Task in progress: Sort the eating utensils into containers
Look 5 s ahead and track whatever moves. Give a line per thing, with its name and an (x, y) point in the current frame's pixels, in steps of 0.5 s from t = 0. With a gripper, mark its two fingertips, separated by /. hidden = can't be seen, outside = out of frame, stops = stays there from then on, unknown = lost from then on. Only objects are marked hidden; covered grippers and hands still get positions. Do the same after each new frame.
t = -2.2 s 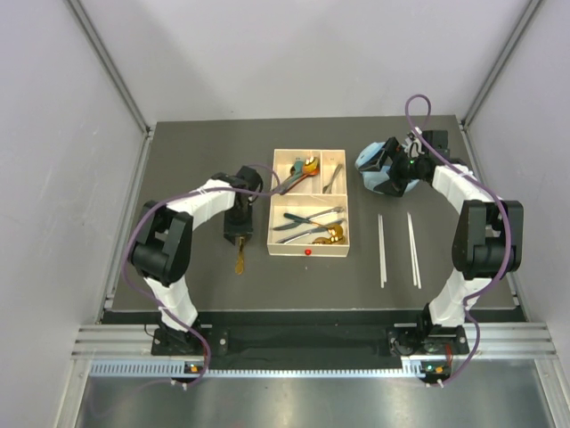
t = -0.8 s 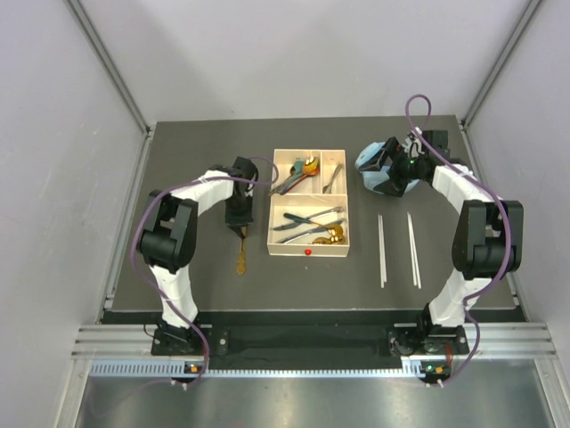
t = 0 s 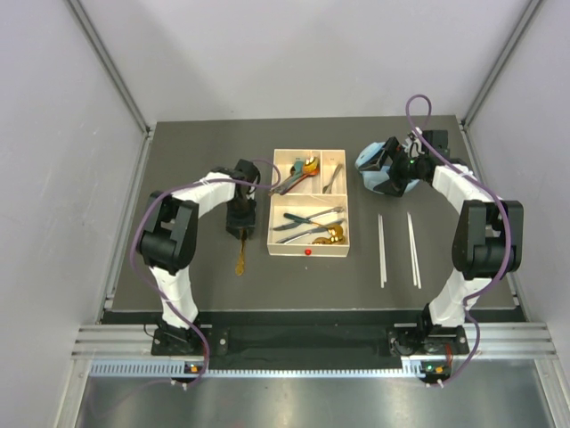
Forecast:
gold knife: (244, 239) (249, 243) (253, 248) (255, 249) (256, 248) (257, 247) (258, 247) (258, 246) (265, 248) stops
robot's left gripper: (240, 238)/(250, 238) (250, 245)/(253, 245) (253, 249)/(255, 248) (253, 248)/(255, 248) (255, 246)/(256, 246) (257, 242)/(257, 242) (252, 241)/(262, 240) (255, 242)/(262, 242) (266, 248)/(268, 248) (266, 247)/(266, 247) (257, 248)/(263, 247)
robot's right gripper: (360, 169)/(374, 187) (360, 169)/(374, 187) (349, 171)/(363, 187) (345, 165)/(360, 178) (345, 168)/(360, 182) (344, 171)/(359, 186) (345, 175)/(362, 189) (346, 176)/(363, 190) (348, 179)/(365, 192) (344, 182)/(361, 194) (326, 201)/(327, 201)

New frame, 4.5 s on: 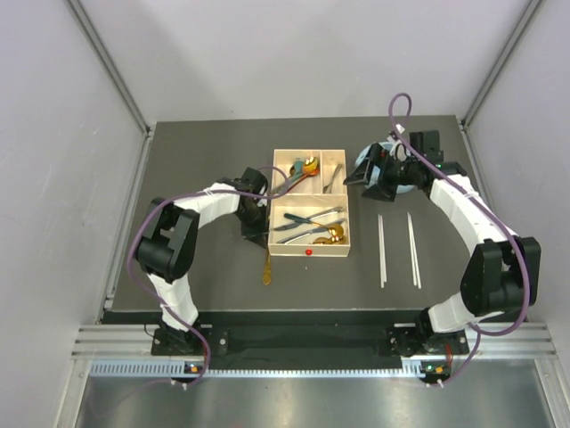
gold knife: (268, 249) (267, 249) (266, 250) (266, 250) (265, 251) (258, 258) (251, 265) hidden hidden (251, 265) (251, 265)
robot's left gripper: (266, 247)/(266, 247) (257, 248)/(263, 247) (246, 243)/(254, 242) (257, 237)/(265, 235) (253, 240)/(261, 238) (236, 258)/(244, 256) (227, 247)/(236, 243) (205, 234)/(213, 228) (189, 233)/(198, 227) (192, 238)/(201, 232) (197, 242)/(205, 236)
robot's right gripper: (344, 182)/(361, 194) (326, 201)/(327, 201) (262, 242)/(274, 238) (303, 257)/(317, 253) (319, 236)/(333, 234) (310, 245)/(325, 241) (282, 275)/(299, 260) (264, 294)/(274, 272) (266, 294)/(272, 269) (266, 288)/(272, 265) (268, 281)/(275, 261)

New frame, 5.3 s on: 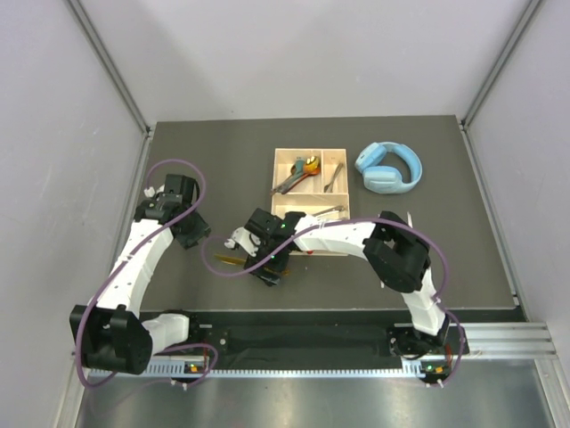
gold knife: (251, 265) (247, 273) (247, 278) (247, 278) (247, 278) (247, 278) (246, 279) (245, 279) (246, 278) (247, 274) (250, 259)
robot's left gripper: (197, 242)/(205, 236) (198, 242)/(206, 236) (193, 253)/(203, 246) (191, 256)/(201, 249) (192, 267)/(201, 261) (198, 272)/(207, 264) (197, 271)/(206, 263) (194, 266)/(203, 259) (193, 266)/(202, 258) (194, 262)/(203, 255) (198, 272)/(207, 265)
robot's right gripper: (269, 283)/(275, 264) (270, 273)/(271, 271) (264, 281)/(269, 269) (270, 283)/(276, 268) (262, 289)/(268, 272) (263, 293)/(269, 276) (263, 285)/(267, 274) (262, 282)/(264, 278) (263, 281)/(263, 279) (264, 280)/(264, 279) (264, 269)/(266, 268)

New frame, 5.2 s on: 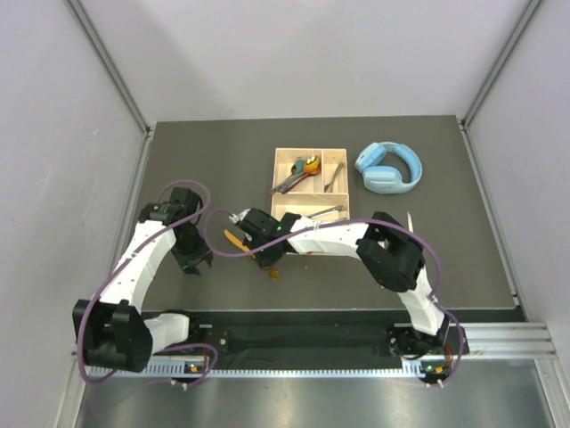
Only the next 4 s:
gold knife: (251, 254) (255, 256) (261, 262) (257, 269) (252, 276) (250, 279) (248, 279) (246, 282) (244, 284)
robot's left gripper: (199, 272)/(209, 266) (205, 255)/(214, 249) (203, 250)/(212, 244) (202, 249)/(212, 244) (202, 250)/(213, 244) (207, 257)/(217, 251) (200, 248)/(211, 242) (197, 250)/(208, 244) (195, 252)/(206, 246)
robot's right gripper: (265, 264)/(266, 263) (267, 263)/(268, 262) (276, 270)/(277, 269) (272, 268)/(273, 267) (272, 267)/(273, 266) (268, 280)/(276, 267) (257, 298)/(264, 285) (256, 289)/(257, 288) (258, 284)/(259, 284)

